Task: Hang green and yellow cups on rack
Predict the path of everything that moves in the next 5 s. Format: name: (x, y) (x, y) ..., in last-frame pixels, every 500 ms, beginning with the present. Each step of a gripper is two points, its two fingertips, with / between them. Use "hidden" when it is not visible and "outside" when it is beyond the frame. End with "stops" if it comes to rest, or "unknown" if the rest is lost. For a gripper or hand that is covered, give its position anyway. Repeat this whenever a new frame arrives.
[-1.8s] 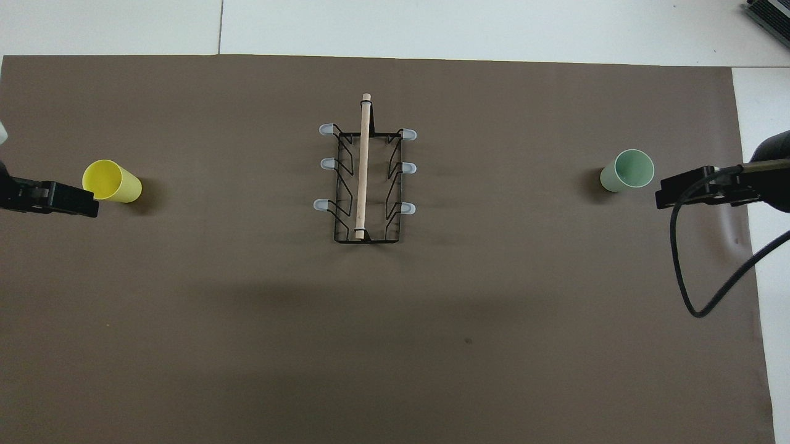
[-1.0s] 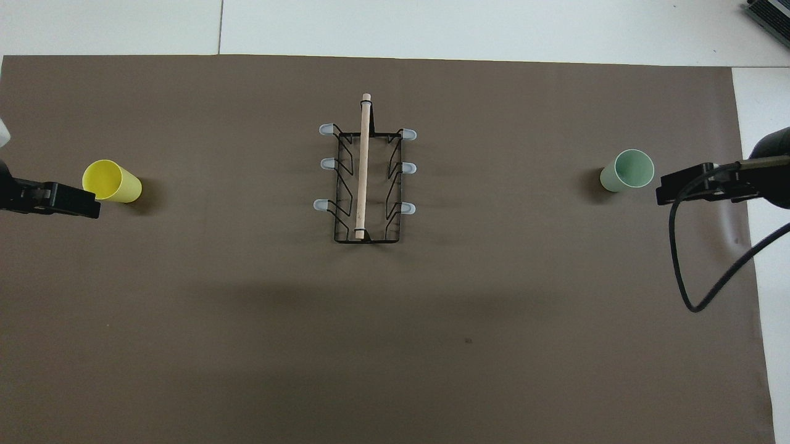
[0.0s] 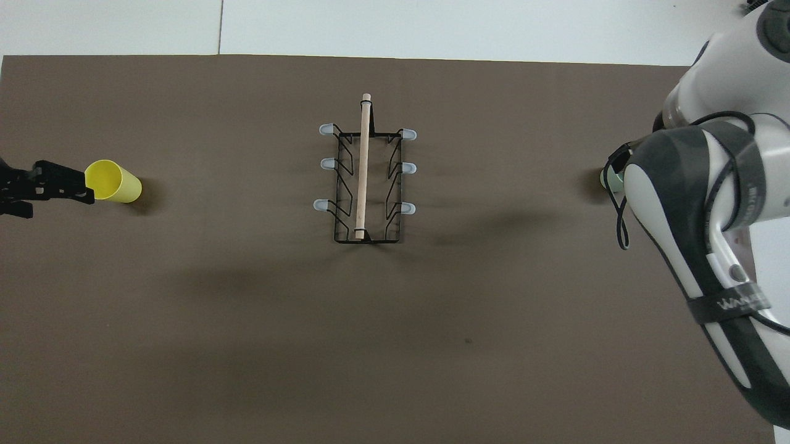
yellow cup: (112, 181) (112, 181) (112, 181) (112, 181) (112, 181) (112, 181) (113, 181) (119, 179) (120, 161) (118, 140) (93, 114)
robot's left gripper: (87, 195)/(30, 209) (77, 161)/(38, 197) (68, 134)/(54, 181) (51, 135)/(53, 181) (48, 147)/(63, 187) (88, 166)/(101, 204) (107, 179)/(121, 216) (126, 171)/(144, 206) (134, 166)/(148, 191) (122, 126)/(136, 154) (97, 96)/(111, 131)
robot's right gripper: (683, 144)/(627, 166) (665, 135)/(626, 178) (669, 136)/(662, 189) (621, 136)/(632, 182) (607, 142)/(621, 184) (602, 153)/(614, 194) (596, 157)/(609, 197) (606, 153)/(624, 190) (608, 152)/(628, 188) (618, 156)/(633, 179) (622, 152)/(635, 176)

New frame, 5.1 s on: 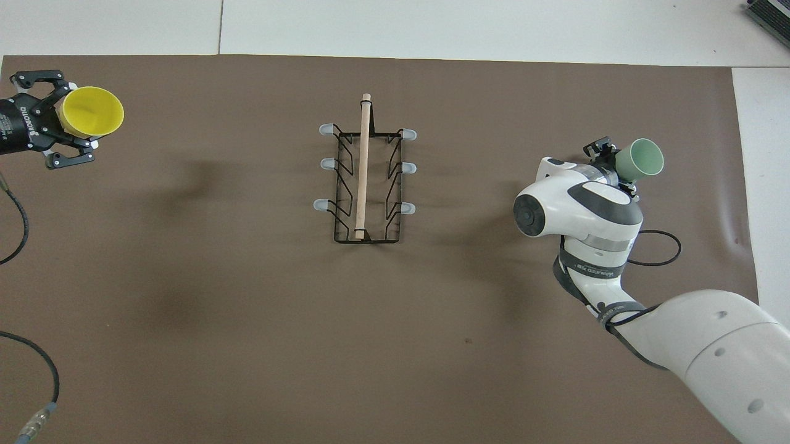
yellow cup: (90, 112) (131, 129) (192, 160) (246, 174) (293, 184) (313, 193) (324, 205) (332, 215) (325, 215) (325, 211) (327, 207)
green cup: (637, 162) (641, 162) hidden hidden (549, 131) (512, 143) (447, 162) (413, 168) (397, 196) (397, 208) (402, 215)
robot's left gripper: (94, 95)/(107, 130) (137, 102)/(133, 139) (201, 127)/(181, 158) (275, 149)/(248, 167) (308, 159)/(280, 170) (326, 163)/(297, 173) (333, 181)/(304, 190) (335, 187)/(289, 202) (306, 180)/(253, 186) (221, 180)/(165, 175) (110, 187)/(47, 171)
robot's right gripper: (624, 151)/(636, 176) (624, 153)/(627, 181) (616, 152)/(610, 181) (567, 137)/(555, 164) (536, 116)/(524, 142) (499, 124)/(485, 153) (434, 128)/(416, 156) (406, 139)/(383, 166) (390, 168)/(368, 195) (390, 183)/(370, 209) (394, 191)/(376, 217)

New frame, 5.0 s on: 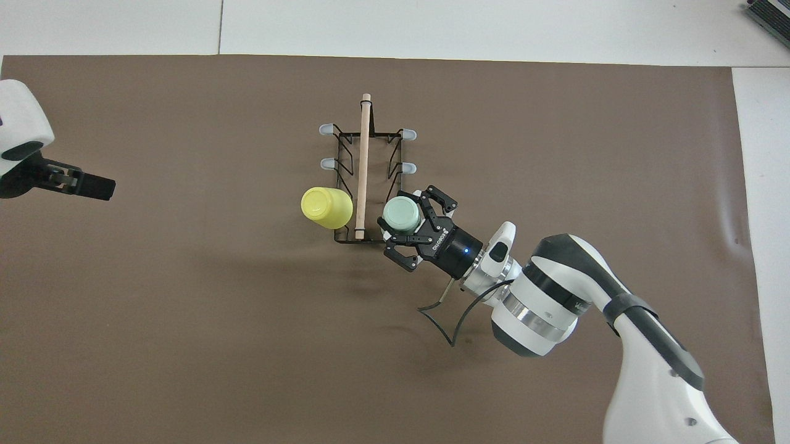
robot's left gripper: (106, 188)/(42, 171) (70, 191)/(5, 175) (59, 202)/outside (58, 202)/outside (61, 200)/outside stops
robot's right gripper: (395, 192)/(376, 217) (396, 196)/(377, 221) (396, 196)/(378, 221) (407, 196)/(379, 233) (413, 199)/(385, 235) (431, 197)/(403, 231) (457, 184)/(431, 223) (517, 154)/(498, 198) (542, 144)/(534, 192) (573, 141)/(567, 191) (611, 160)/(588, 204)

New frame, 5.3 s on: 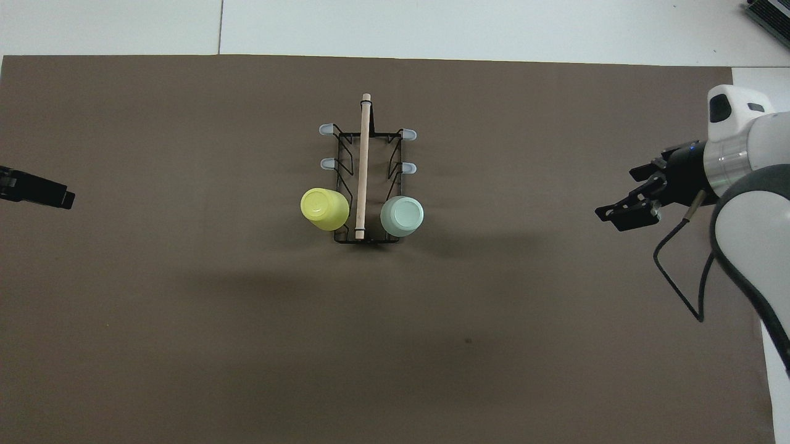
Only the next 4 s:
robot's left gripper: (65, 200)/(1, 187) (65, 200)/(1, 187) (65, 200)/(1, 187) (65, 200)/(1, 187) (65, 199)/(1, 187) (106, 201)/(43, 182) (82, 200)/(17, 185) (71, 199)/(5, 187) (65, 198)/outside
robot's right gripper: (634, 177)/(601, 213) (651, 202)/(607, 220) (711, 198)/(660, 214) (731, 196)/(675, 208) (707, 191)/(645, 197) (700, 192)/(638, 193) stops

